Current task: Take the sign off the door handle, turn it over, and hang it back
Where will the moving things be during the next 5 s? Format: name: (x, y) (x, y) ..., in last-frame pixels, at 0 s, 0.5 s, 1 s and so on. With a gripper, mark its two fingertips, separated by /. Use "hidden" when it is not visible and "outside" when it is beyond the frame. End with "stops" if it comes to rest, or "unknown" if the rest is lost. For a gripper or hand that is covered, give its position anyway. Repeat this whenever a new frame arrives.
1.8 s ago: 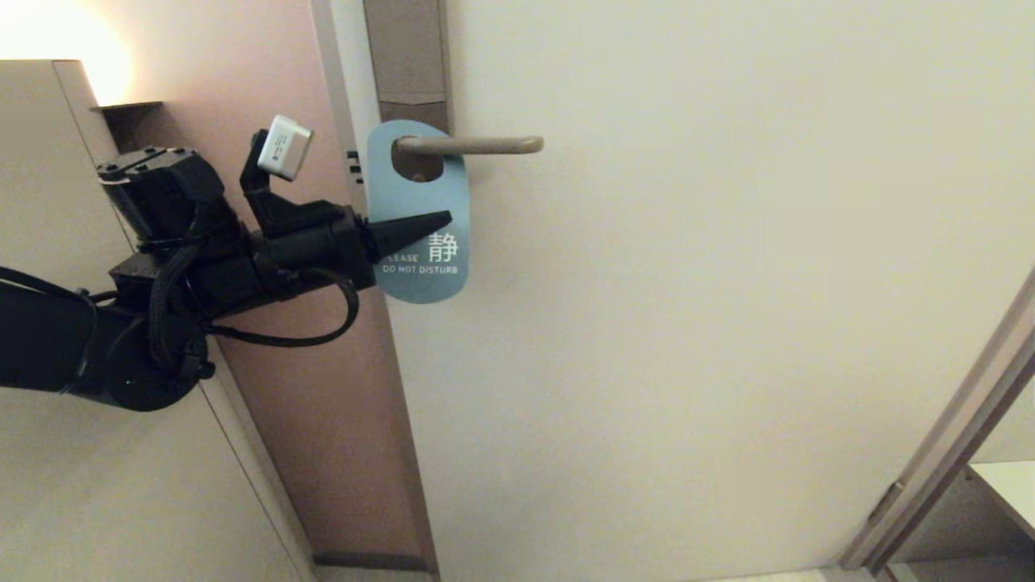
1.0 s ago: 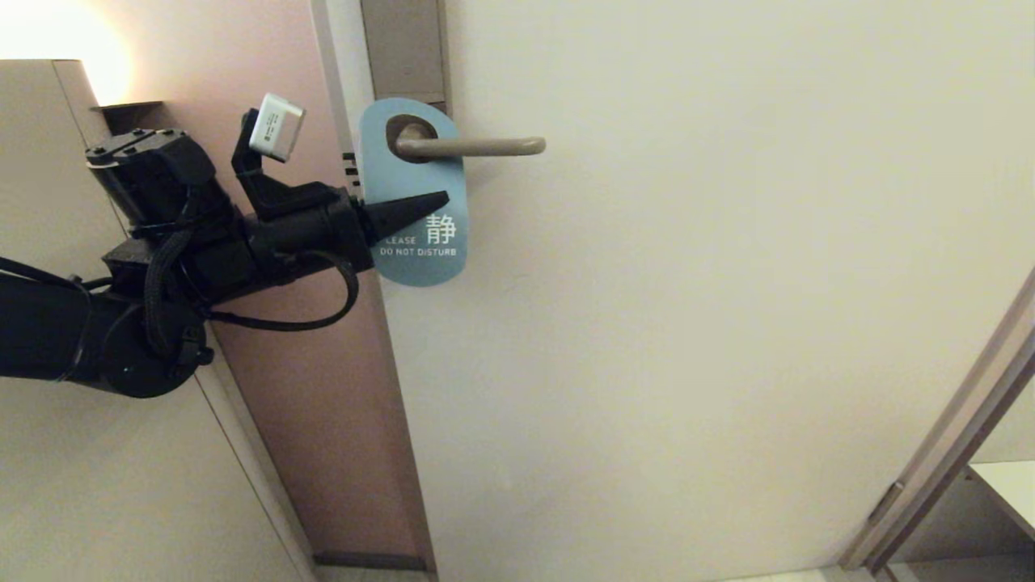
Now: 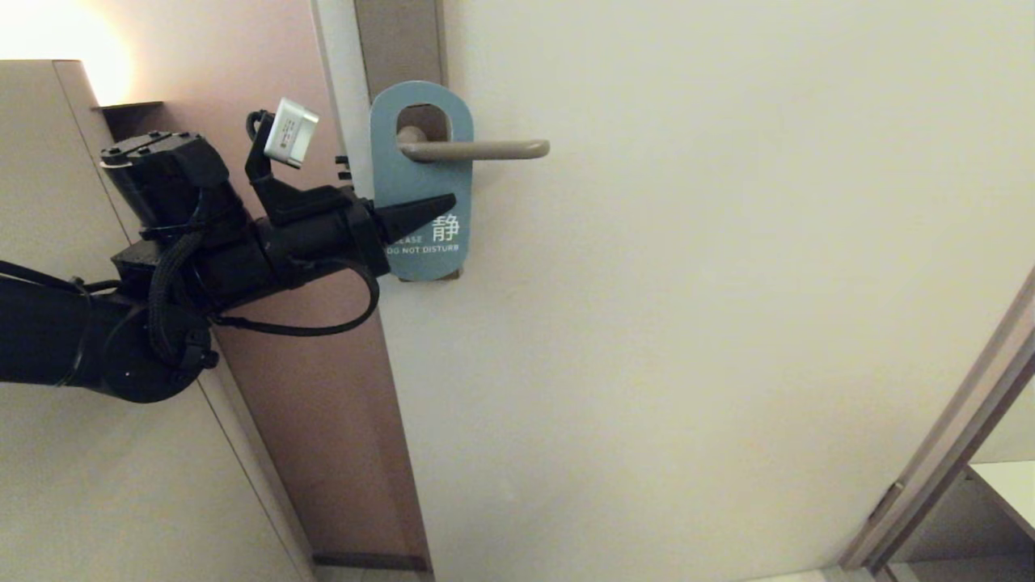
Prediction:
blue do-not-disturb sign: (422, 181) (423, 192) (430, 198) (436, 199) (437, 196) (445, 197) (461, 200) (473, 195) (485, 189) (497, 189) (508, 198)
robot's left gripper: (449, 204)/(454, 207) (446, 217)/(452, 220) (448, 216)/(454, 219) (454, 220)/(461, 222) (452, 217)/(460, 220) (456, 221)/(465, 224) (465, 218)/(474, 221) (473, 200)/(482, 203) (492, 204)/(501, 206) (508, 210)/(518, 213) (521, 218)/(531, 221)

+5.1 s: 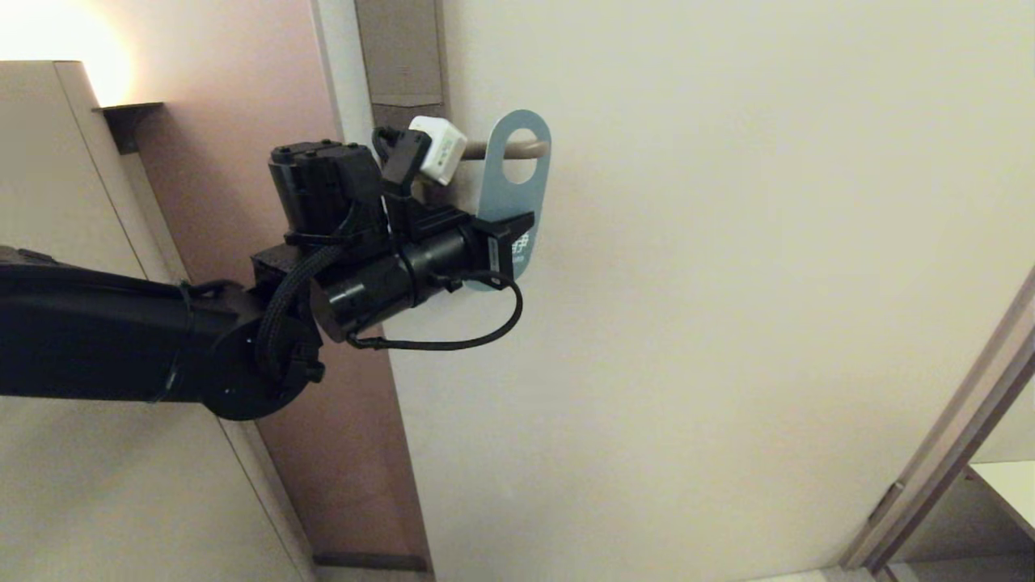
blue do-not-disturb sign: (511, 200) (520, 191) (540, 191) (587, 207) (622, 213) (654, 217) (688, 215) (729, 215) (753, 245) (765, 270) (766, 276)
robot's left gripper: (522, 220)/(531, 223) (522, 207)/(531, 210) (537, 206)/(547, 209) (586, 231)/(597, 235) (618, 266)/(630, 273) (656, 286)/(669, 292) (689, 268)/(704, 272) (725, 275)/(740, 280) (755, 294)/(768, 301) (762, 321)/(774, 329) (760, 326)/(772, 334)

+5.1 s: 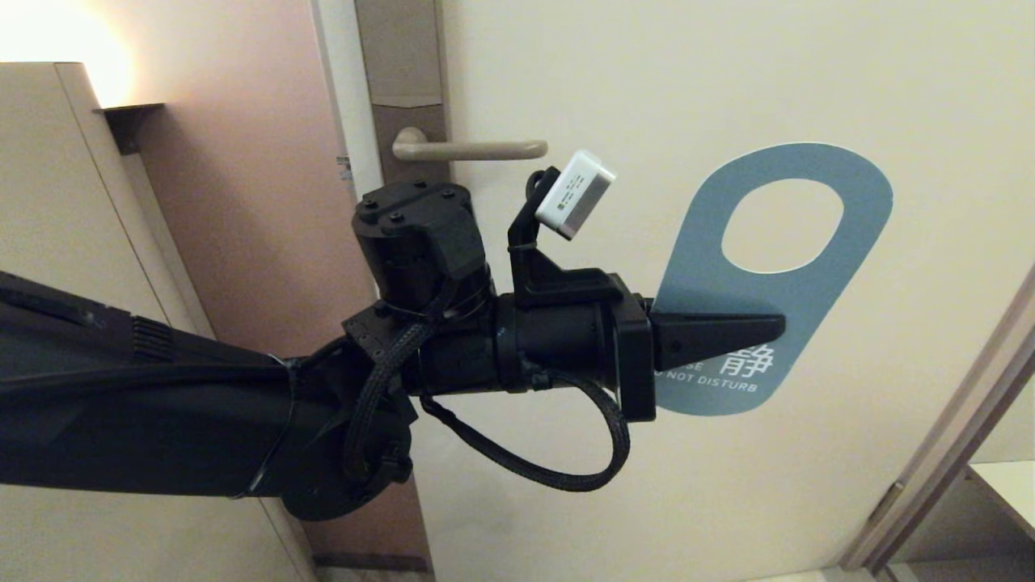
blue do-not-disturb sign: (767, 278) (759, 267) (723, 251) (736, 254) (788, 247) (827, 261) (856, 273) (897, 273) (935, 288) (959, 298) (965, 289)
robot's left gripper: (760, 326)/(772, 334) (757, 316)/(769, 324) (724, 297)/(734, 303) (732, 297)/(742, 302) (785, 293)/(796, 298) (821, 305)/(833, 311) (849, 317)/(862, 324) (905, 323)/(921, 330) (946, 338)/(963, 347) (977, 349)/(995, 359) (985, 342)/(1004, 351)
robot's right gripper: outside outside (984, 453)/(986, 451) (904, 430)/(905, 428) (903, 376)/(904, 374) (899, 405)/(909, 362) (914, 426)/(909, 348) (914, 461)/(893, 354) (953, 489)/(912, 353) (969, 522)/(918, 367) (958, 560)/(910, 400)

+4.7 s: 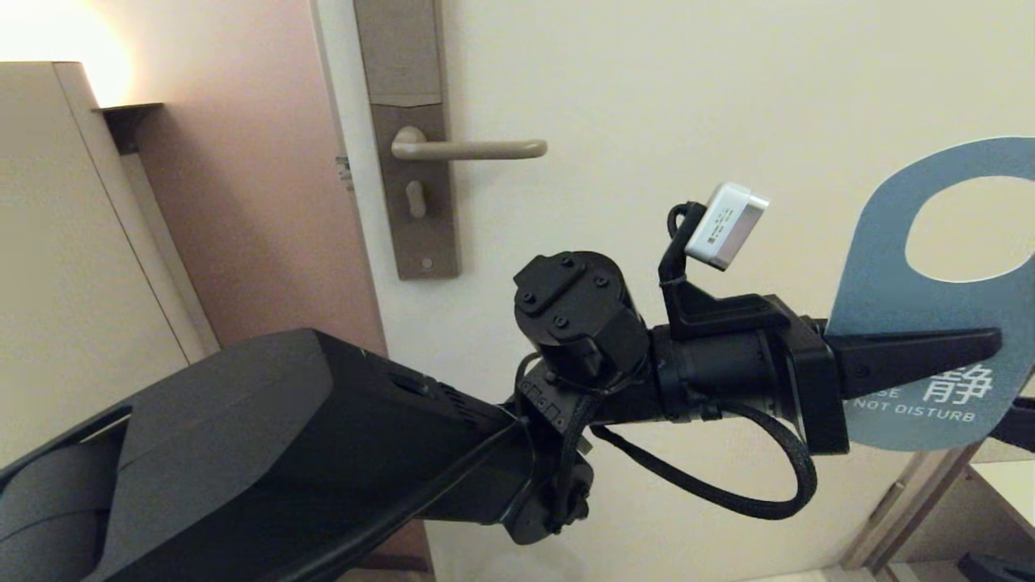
blue do-not-disturb sign: (956, 294) (972, 285) (971, 277) (970, 274) (970, 271) (970, 269) (964, 273) (958, 277) (959, 283) (974, 293) (975, 295)
robot's left gripper: (971, 343)/(989, 352) (985, 333)/(1005, 342) (980, 326)/(1000, 333) (982, 321)/(1003, 329) (984, 318)/(1005, 326) (983, 318)/(1004, 326) (982, 319)/(1003, 327) (981, 318)/(1001, 326) (981, 319)/(1002, 327) (982, 319)/(1003, 327) (972, 315)/(1009, 330)
robot's right gripper: (963, 550)/(914, 391) (961, 544)/(912, 383) (939, 496)/(897, 348) (936, 512)/(884, 352) (919, 485)/(874, 335) (910, 483)/(868, 337) (905, 479)/(865, 335) (903, 478)/(864, 336) (884, 405)/(877, 379) (880, 397)/(879, 393) (880, 399)/(878, 395)

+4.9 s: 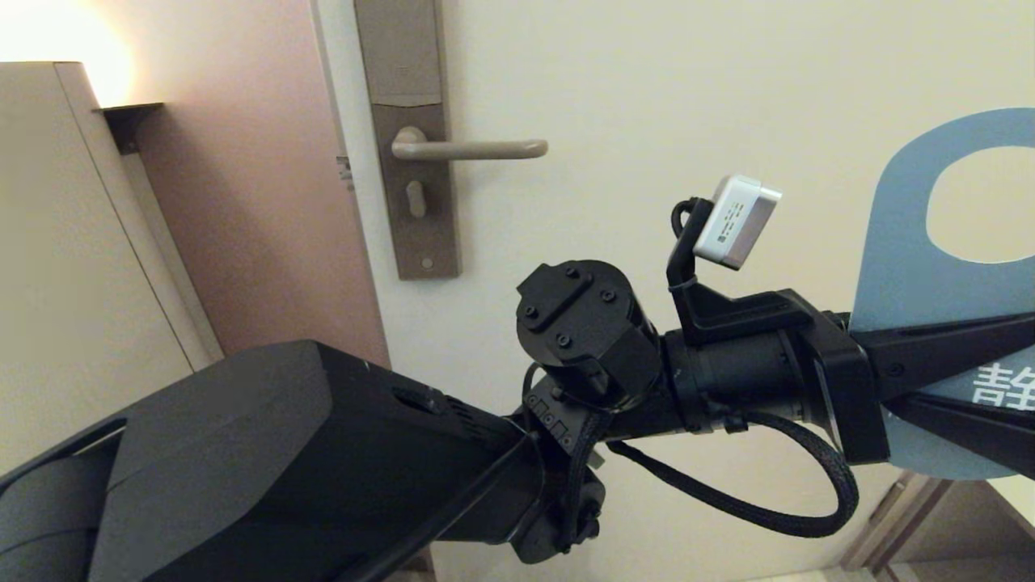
blue do-not-disturb sign: (974, 294) (986, 299) (981, 304) (974, 309) (967, 316) (956, 330) (946, 332) (940, 338) (935, 342) (938, 339) (950, 328)
robot's left gripper: (979, 318)/(1004, 327) (945, 303)/outside (920, 308)/outside (867, 310)/(994, 376) (813, 293)/(933, 351) (762, 269)/(876, 324) (691, 235)/(773, 272) (690, 236)/(711, 248) (597, 272)/(598, 273) (466, 302)/(467, 303) (337, 345)/(338, 346)
robot's right gripper: (880, 398)/(878, 394) (880, 401)/(879, 397) (878, 403)/(877, 399) (879, 403)/(878, 399) (874, 413)/(873, 409) (865, 419)/(865, 415) (860, 413)/(860, 409) (856, 421)/(856, 418) (851, 423)/(851, 420) (870, 396)/(871, 394) (878, 383)/(879, 381)

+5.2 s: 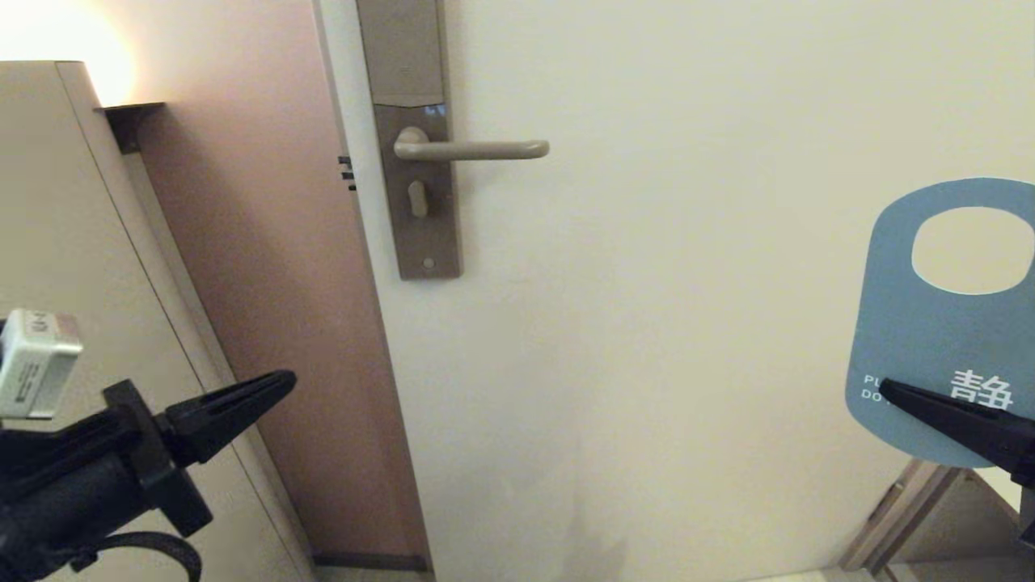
blue do-not-disturb sign: (954, 323) (956, 324) (957, 325) (955, 318) (953, 310) (964, 291) (974, 277) (967, 278) (923, 231) (854, 227) (796, 218)
robot's left gripper: (288, 382)/(290, 383) (188, 455)/(190, 456) outside outside outside stops
robot's right gripper: (881, 381)/(883, 379) (886, 378)/(887, 376) (886, 380)/(888, 378) (882, 378)/(884, 376) (884, 361)/(886, 360) (899, 340)/(901, 339) (910, 322)/(912, 321) (897, 327)/(899, 326) (845, 287)/(847, 286) (781, 286)/(783, 284) (745, 267)/(746, 265)

